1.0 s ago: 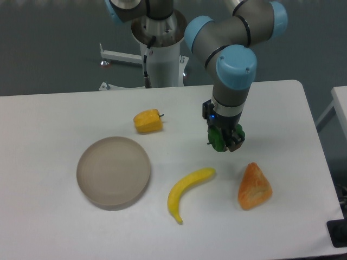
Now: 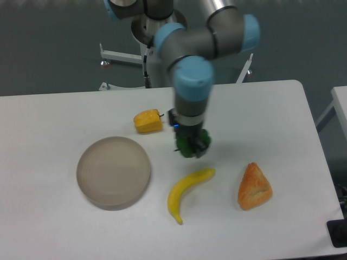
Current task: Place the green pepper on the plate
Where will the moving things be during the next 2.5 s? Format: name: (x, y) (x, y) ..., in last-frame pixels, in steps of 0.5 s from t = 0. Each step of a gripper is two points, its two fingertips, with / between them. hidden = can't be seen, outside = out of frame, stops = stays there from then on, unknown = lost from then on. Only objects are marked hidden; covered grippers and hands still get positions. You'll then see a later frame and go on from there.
green bell pepper: (192, 143) (134, 150) (109, 165) (106, 172) (107, 171) (108, 170)
gripper: (189, 150)/(184, 144) (133, 158)/(128, 152) (107, 174)/(99, 166) (111, 180)/(91, 160) (173, 175)/(148, 156) (224, 157)/(202, 137)

